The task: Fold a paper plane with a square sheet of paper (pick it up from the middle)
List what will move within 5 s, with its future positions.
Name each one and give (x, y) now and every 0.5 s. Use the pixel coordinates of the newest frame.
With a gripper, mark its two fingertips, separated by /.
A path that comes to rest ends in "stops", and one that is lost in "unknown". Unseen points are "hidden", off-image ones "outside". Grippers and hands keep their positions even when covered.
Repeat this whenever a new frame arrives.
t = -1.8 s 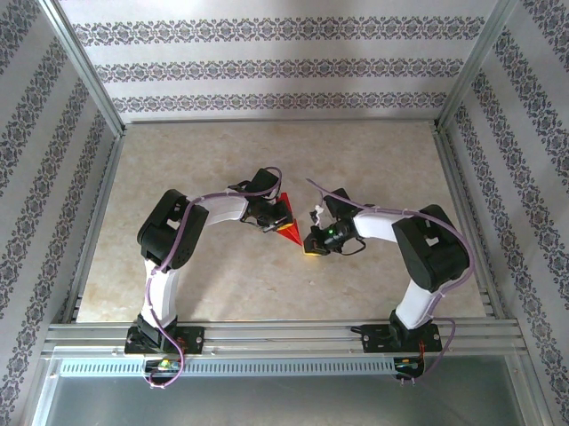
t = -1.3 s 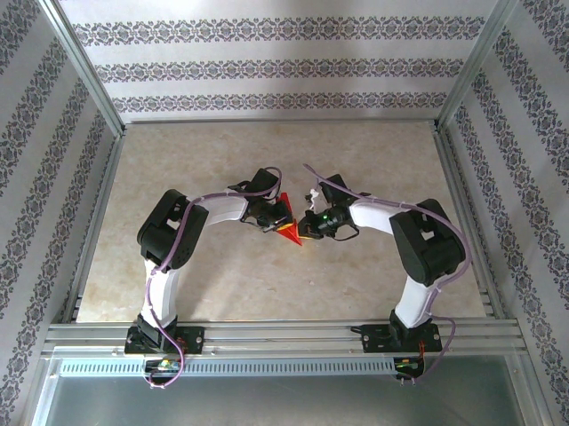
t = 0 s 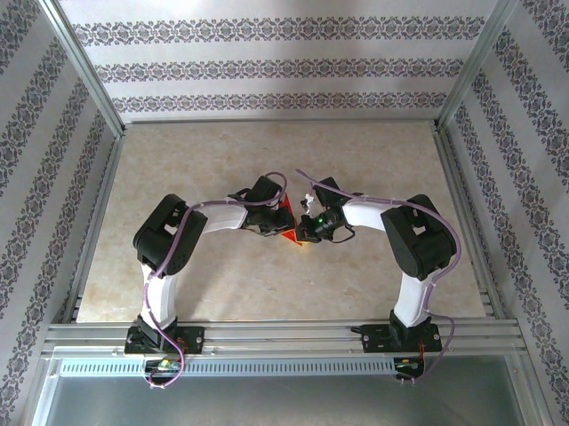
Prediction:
red folded paper: (278, 214) (278, 214) (278, 214) (278, 214) (279, 214) (281, 215) (281, 215) (282, 214) (274, 189) (272, 184) (265, 183)
robot's left gripper: (290, 228)/(293, 227) (284, 218)/(286, 217) (275, 210)/(278, 208) (264, 197)/(267, 196) (241, 184)/(245, 182) (249, 213)/(259, 206) (249, 220)/(263, 207) (247, 218)/(265, 201) (265, 200)/(278, 187) (278, 190)/(283, 183) (280, 186)/(282, 184)
robot's right gripper: (298, 240)/(298, 240) (299, 240)/(299, 240) (299, 240)/(299, 240) (300, 239)/(300, 239) (300, 239)/(300, 239) (295, 206)/(300, 208) (288, 205)/(295, 207) (286, 206)/(287, 206) (282, 179)/(282, 179) stops

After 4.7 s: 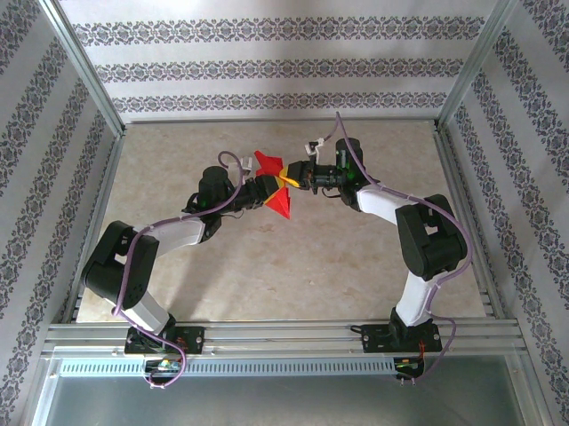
red folded paper: (273, 183) (259, 184) (245, 184) (240, 189) (248, 200) (257, 211) stops
robot's left gripper: (279, 189)/(283, 184) (280, 186)/(281, 185) (265, 191)/(266, 191) (242, 197)/(244, 197) (248, 212)/(250, 214) (252, 215)/(260, 219) (286, 223)/(301, 224) (241, 212)/(250, 209) (234, 217)/(244, 213) (244, 218)/(251, 215) (241, 220)/(247, 218)
robot's right gripper: (281, 175)/(281, 175) (286, 173)/(288, 179) (318, 169)/(326, 176) (338, 182)/(352, 187) (340, 184)/(354, 190) (343, 185)/(357, 192) (343, 183)/(357, 191) (338, 185)/(351, 194) (316, 199)/(329, 206) (310, 198)/(323, 205) (310, 198)/(323, 205)

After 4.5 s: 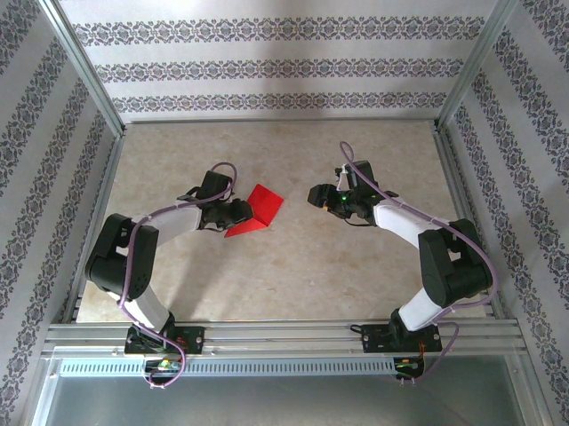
red folded paper: (255, 212) (254, 213) (275, 224) (285, 229) (287, 229) (287, 229) (287, 229) (284, 226) (287, 223) (290, 220) (301, 218)
robot's left gripper: (245, 218)/(251, 216) (241, 220)/(247, 218) (260, 232)/(265, 230) (273, 237)/(276, 236) (273, 237)/(275, 237) (273, 237)/(275, 237) (274, 237)/(275, 237) (273, 237)/(275, 236) (273, 237)/(275, 236) (268, 222)/(279, 218) (283, 220)/(301, 228)
robot's right gripper: (310, 198)/(323, 205) (310, 198)/(323, 205) (311, 203)/(325, 211) (309, 229)/(320, 240) (300, 235)/(305, 242) (295, 236)/(301, 244) (295, 235)/(300, 242) (293, 226)/(298, 233) (292, 230)/(296, 235) (299, 226)/(300, 227) (316, 216)/(317, 218)

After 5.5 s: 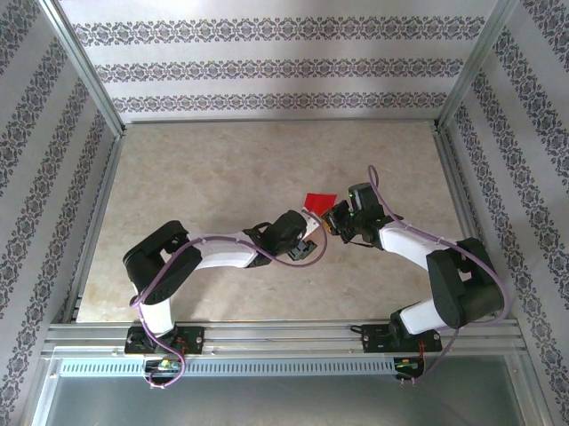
robot's left gripper: (297, 227)/(311, 242) (299, 229)/(307, 239) (300, 234)/(302, 238) (298, 238)/(301, 241) (298, 238)/(301, 242) (299, 238)/(303, 243) (302, 242)/(303, 244) (301, 240)/(302, 242) (299, 239)/(300, 241) stops
robot's right gripper: (322, 219)/(323, 222) (323, 220)/(324, 222) (323, 217)/(327, 227) (319, 218)/(325, 229) (319, 227)/(322, 231) (319, 228)/(320, 230) (319, 218)/(327, 231) (328, 211)/(337, 226) (324, 214)/(334, 228) (315, 223)/(323, 234) (317, 228)/(321, 233)

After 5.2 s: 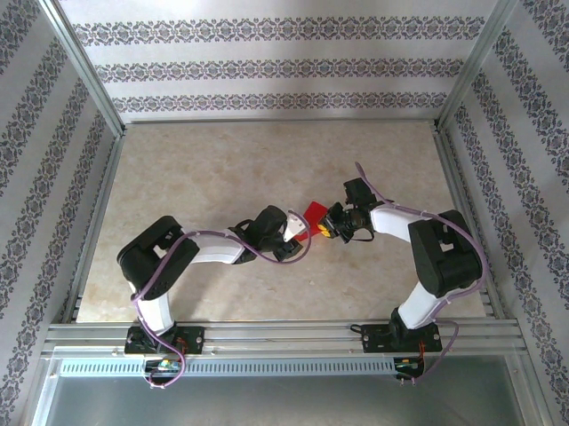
red folded paper: (306, 224) (308, 222) (309, 223) (310, 224) (311, 224) (311, 224) (310, 226) (311, 226) (308, 222) (294, 218) (294, 218)
robot's left gripper: (292, 235)/(299, 244) (297, 226)/(307, 237) (295, 235)/(303, 244) (295, 232)/(300, 237) (296, 236)/(299, 238) (300, 238)/(302, 240) (302, 241)/(303, 242) (303, 242)/(304, 242) (304, 240)/(304, 240) (280, 229)/(281, 229) (279, 233)/(279, 233)
robot's right gripper: (319, 228)/(321, 229) (321, 222)/(322, 223) (321, 221)/(322, 222) (320, 220)/(322, 222) (327, 208)/(339, 223) (338, 199)/(362, 214) (330, 208)/(343, 217) (318, 215)/(329, 224) (317, 213)/(327, 222) (320, 204)/(332, 213) (321, 204)/(332, 214)

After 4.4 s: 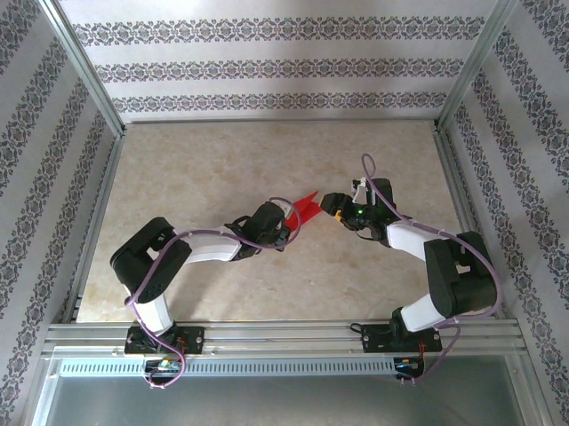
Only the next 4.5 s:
red folded paper: (294, 217) (294, 218) (293, 218) (295, 219) (297, 220) (299, 222) (300, 223) stops
robot's left gripper: (284, 230)/(284, 230) (276, 231)/(277, 231) (284, 235)/(284, 235) (286, 237)/(287, 237) (287, 238)/(291, 240) (289, 238)/(294, 241) (290, 238)/(296, 241) (291, 237)/(298, 240) (294, 238)/(295, 239) (297, 240)/(297, 240)
robot's right gripper: (320, 203)/(332, 213) (321, 204)/(332, 213) (321, 206)/(332, 216) (320, 207)/(331, 217) (311, 212)/(323, 222) (308, 215)/(319, 225) (308, 217)/(318, 226) (308, 219)/(318, 228) (308, 216)/(321, 228) (319, 201)/(333, 215)

